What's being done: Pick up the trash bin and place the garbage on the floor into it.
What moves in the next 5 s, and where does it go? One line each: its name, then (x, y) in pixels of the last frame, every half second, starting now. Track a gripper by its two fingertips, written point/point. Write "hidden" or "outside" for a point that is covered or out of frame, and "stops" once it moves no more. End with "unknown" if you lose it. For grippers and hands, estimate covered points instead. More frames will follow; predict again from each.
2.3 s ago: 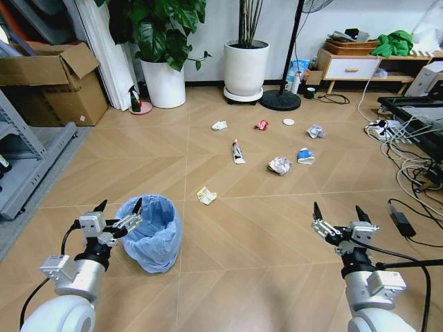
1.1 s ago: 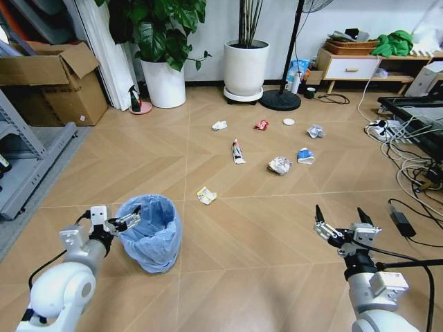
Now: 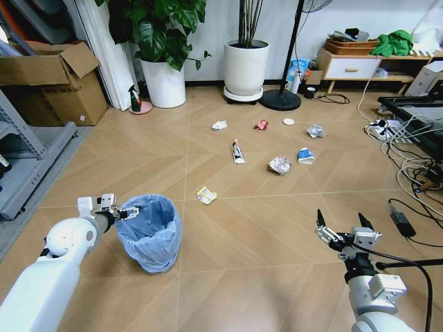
trash bin with blue liner: (150, 232) (150, 232) (150, 232) (150, 232) (149, 230) (149, 224) (150, 214) (149, 223) (153, 222) (156, 222) (158, 223)
yellow snack wrapper: (206, 196) (206, 196) (206, 196) (206, 196) (206, 196) (206, 196) (206, 196) (207, 197) (207, 204) (206, 218) (206, 233)
large crumpled paper ball: (280, 165) (280, 165) (280, 165) (280, 165) (280, 165) (280, 165) (280, 165) (280, 166) (283, 172) (287, 183) (291, 193)
toothpaste tube: (238, 152) (238, 152) (238, 152) (238, 152) (238, 152) (238, 152) (238, 152) (238, 153) (239, 157) (241, 167) (242, 176)
robot's left gripper: (117, 211)/(140, 208) (111, 215)/(134, 213) (116, 220)/(133, 218) (124, 220)/(129, 220) (130, 220)/(130, 220) (121, 213)/(121, 213) (121, 209)/(121, 209) (119, 218)/(119, 218) (124, 217)/(124, 217) (128, 216)/(128, 216) (129, 217)/(129, 217)

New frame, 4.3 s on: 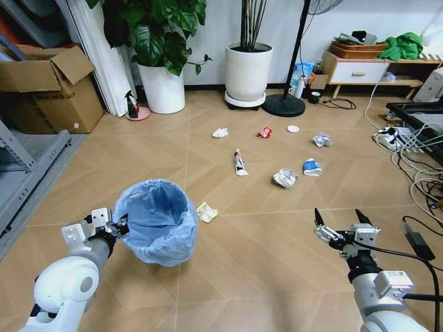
yellow snack wrapper: (206, 212) (206, 227) (206, 241) (208, 256) (217, 268) stops
large crumpled paper ball: (285, 178) (289, 189) (293, 200) (299, 210) (309, 219) (313, 221) stops
toothpaste tube: (240, 163) (241, 172) (243, 182) (245, 190) (253, 197) stops
robot's right gripper: (353, 210)/(318, 210) (352, 211)/(317, 211) (351, 211)/(316, 211) (350, 211)/(315, 212) (349, 213)/(315, 213) (331, 214)/(301, 218) (275, 219)/(256, 231) (232, 234)/(219, 250) (215, 250)/(204, 267) (218, 260)/(206, 278) (217, 264)/(209, 276)

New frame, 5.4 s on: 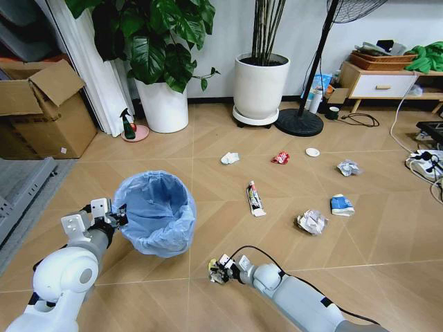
trash bin with blue liner: (155, 213) (155, 214) (154, 215) (160, 219) (162, 218) (162, 217) (161, 216) (160, 215) (161, 217) stops
yellow snack wrapper: (218, 270) (221, 266) (229, 207) (191, 154) (160, 177) (156, 192) (167, 216) (168, 220) (169, 222) stops
large crumpled paper ball: (313, 221) (313, 221) (313, 221) hidden hidden (313, 221) (313, 221) hidden (313, 221) (313, 221) (316, 230)
robot's left gripper: (125, 207)/(125, 207) (125, 207)/(125, 207) (125, 208)/(126, 208) (132, 211)/(132, 211) (135, 207)/(135, 207) (134, 207)/(134, 207) (134, 206)/(134, 206) (131, 206)/(131, 206) (133, 208)/(133, 208) stops
robot's right gripper: (215, 268)/(212, 272) (217, 266)/(217, 266) (228, 194)/(228, 194) (183, 147)/(183, 147) (153, 182)/(153, 182) (154, 187)/(146, 195) (164, 169)/(145, 186) (225, 153)/(203, 162) (298, 186)/(275, 192) (327, 212)/(301, 215) (329, 214)/(302, 217)

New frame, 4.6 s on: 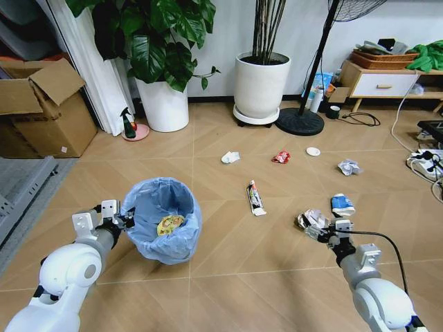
large crumpled paper ball: (313, 221) (317, 233) (322, 244) (329, 265) (328, 268) (320, 268) (309, 268) (296, 268) (283, 269) stops
toothpaste tube: (256, 199) (258, 208) (260, 217) (263, 233) (262, 235) (255, 235) (244, 236) (233, 236) (221, 237) stops
robot's right gripper: (331, 213)/(304, 216) (328, 214)/(301, 216) (324, 214)/(298, 217) (322, 215)/(296, 217) (321, 216)/(295, 218) (320, 217)/(294, 219) (320, 218)/(294, 220) (320, 219)/(294, 222) (318, 228)/(293, 231) (306, 249)/(285, 256) (298, 260)/(279, 267)

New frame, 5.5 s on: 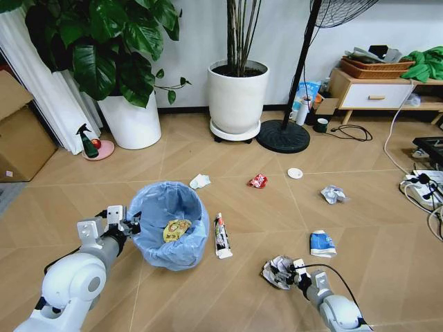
trash bin with blue liner: (170, 225) (166, 223) (162, 220) (158, 219) (154, 221) (151, 219) (149, 216) stops
yellow snack wrapper: (177, 230) (173, 228) (170, 225) (166, 224) (163, 226) (160, 223) (159, 221) hidden hidden hidden hidden
large crumpled paper ball: (280, 272) (279, 252) (279, 231) (264, 205) (195, 166) (144, 185) (145, 206) (150, 215) stops
robot's left gripper: (140, 214)/(140, 214) (140, 212)/(140, 212) (130, 206)/(131, 206) (130, 209)/(130, 209) (127, 211)/(127, 211) (125, 207)/(125, 207) stops
robot's right gripper: (289, 260)/(273, 266) (282, 264)/(276, 266) (283, 253)/(283, 253) (265, 192)/(265, 192) (174, 149)/(174, 149) (141, 179)/(141, 179) (144, 186)/(134, 194) (171, 152)/(150, 163) (227, 181)/(209, 188) (234, 214)/(217, 221) (229, 225)/(213, 233)

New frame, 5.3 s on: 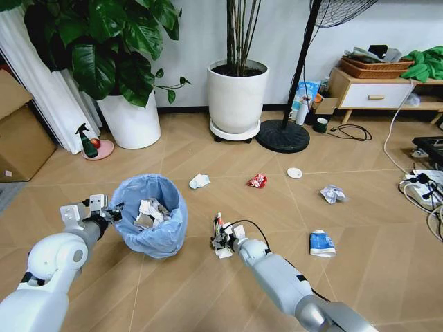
trash bin with blue liner: (150, 215) (150, 215) (151, 216) (153, 217) (157, 219) (158, 218) (157, 216) (157, 215) (158, 215) (160, 216) (161, 217)
large crumpled paper ball: (152, 214) (153, 214) (154, 214) (156, 216) (160, 218) (160, 217) (160, 215) (160, 214) (161, 214) (162, 215) (164, 217)
toothpaste tube: (221, 237) (221, 237) (225, 233) (226, 195) (190, 152) (156, 165) (147, 190) (150, 201) (152, 207) (154, 209) (156, 210)
robot's left gripper: (123, 205)/(123, 205) (123, 204)/(123, 204) (124, 205)/(124, 205) (127, 206)/(127, 206) (131, 208)/(131, 208) (134, 205)/(134, 205) (132, 204)/(132, 204) (132, 204)/(132, 204) (130, 203)/(130, 203) (133, 204)/(133, 204) (136, 205)/(136, 205)
robot's right gripper: (227, 230)/(211, 237) (221, 234)/(214, 238) (220, 235)/(220, 235) (223, 193)/(223, 194) (181, 139)/(181, 139) (139, 174)/(139, 174) (144, 184)/(135, 189) (157, 172)/(136, 184) (222, 147)/(200, 152) (312, 188)/(290, 190) (339, 224)/(317, 222)

